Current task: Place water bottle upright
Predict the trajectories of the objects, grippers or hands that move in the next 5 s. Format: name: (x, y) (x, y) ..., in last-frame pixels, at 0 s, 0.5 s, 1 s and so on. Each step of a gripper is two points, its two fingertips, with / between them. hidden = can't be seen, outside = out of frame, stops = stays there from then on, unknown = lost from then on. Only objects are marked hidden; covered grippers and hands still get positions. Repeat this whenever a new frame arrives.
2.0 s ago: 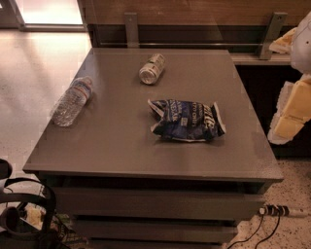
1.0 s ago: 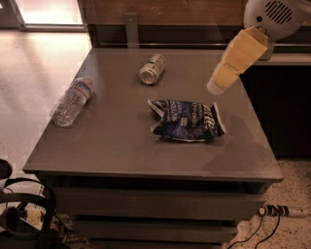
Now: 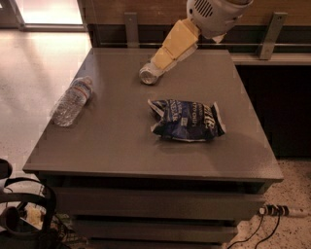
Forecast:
robot gripper with yellow fingers: (151, 73)/(217, 42) (133, 66)/(203, 53) (114, 62)/(190, 60) (91, 58)/(171, 56) (69, 54)/(151, 52) (65, 58)/(146, 56) (55, 70)/(131, 68) (52, 73)/(127, 73) (48, 77)/(122, 79) (46, 81)/(118, 85) (46, 86)/(114, 92)

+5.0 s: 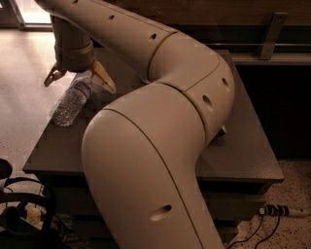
clear plastic water bottle: (73, 102) (73, 102) (73, 101) (74, 100) (73, 100) (76, 95) (81, 84) (94, 71) (104, 58) (110, 44) (109, 37)
robot gripper with yellow fingers: (46, 86)/(114, 92) (46, 89)/(110, 95) (55, 95)/(99, 99) (64, 98)/(90, 101) (63, 98)/(88, 101) (66, 93)/(90, 96) (70, 85)/(96, 88) (81, 71)/(107, 73) (91, 56)/(117, 57) (96, 43)/(123, 41) (94, 38)/(116, 31)

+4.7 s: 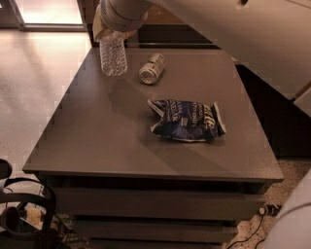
clear plastic water bottle: (111, 40) (108, 36) (106, 34) (106, 33) (103, 31) (96, 31) (88, 33) (79, 40) (75, 48) (73, 54) (72, 61)
robot gripper with yellow fingers: (97, 40)/(122, 37) (93, 38)/(113, 29) (92, 37)/(109, 24) (92, 38)/(108, 23) (89, 36)/(103, 22) (83, 37)/(97, 21) (76, 42)/(89, 24) (68, 51)/(80, 29) (64, 60)/(77, 36) (63, 65)/(75, 42) (61, 71)/(73, 50)

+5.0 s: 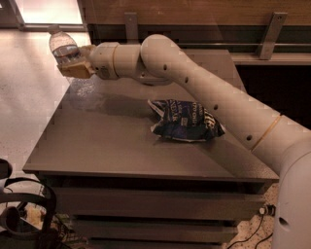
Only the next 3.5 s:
clear plastic water bottle: (72, 61) (72, 64) (73, 65) (74, 68) (74, 73) (74, 77) stops
robot gripper with yellow fingers: (61, 71)/(73, 50) (61, 73)/(73, 53) (62, 74)/(75, 54) (63, 76)/(76, 56) (63, 81)/(76, 63) (63, 85)/(77, 67) stops

